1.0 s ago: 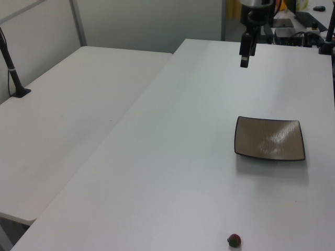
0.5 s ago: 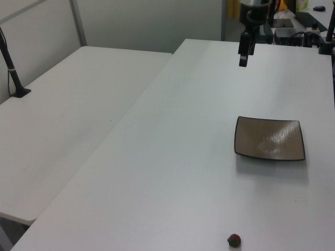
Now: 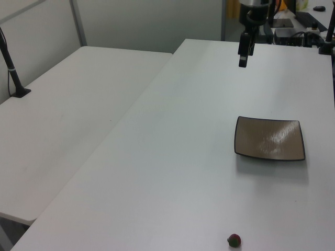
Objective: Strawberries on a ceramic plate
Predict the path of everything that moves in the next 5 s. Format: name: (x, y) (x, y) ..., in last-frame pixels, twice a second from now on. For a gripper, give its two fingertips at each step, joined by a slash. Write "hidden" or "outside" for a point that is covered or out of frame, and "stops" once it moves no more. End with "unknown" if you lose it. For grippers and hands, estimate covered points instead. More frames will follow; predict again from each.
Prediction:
small red strawberry: (234, 241) (234, 241) (234, 241) (234, 241) (234, 241) (234, 241) (234, 241) (234, 240) (230, 235) (234, 199) (249, 132)
gripper: (249, 56)/(243, 67) (247, 62)/(243, 74) (254, 104)/(255, 121) (251, 151)/(255, 172) (246, 185)/(253, 210) (234, 210)/(243, 237) (231, 222)/(241, 250) (230, 229)/(238, 250) (230, 235)/(234, 244) (231, 201)/(234, 210) (252, 130)/(254, 138)

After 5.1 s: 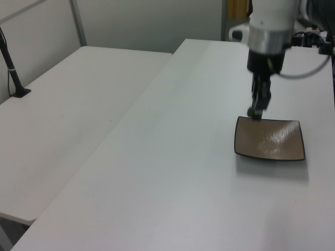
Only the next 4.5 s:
small red strawberry: (254, 112) (249, 91) (259, 107) (264, 126) (266, 139) stops
gripper: (255, 113)/(256, 119) (251, 90)/(250, 96) (264, 108)/(264, 113) (265, 127)/(265, 132) (267, 137)/(267, 143) (266, 128)/(265, 145) (255, 96)/(251, 111) (258, 56)/(251, 67) (258, 45)/(251, 56) (245, 49)/(240, 60)

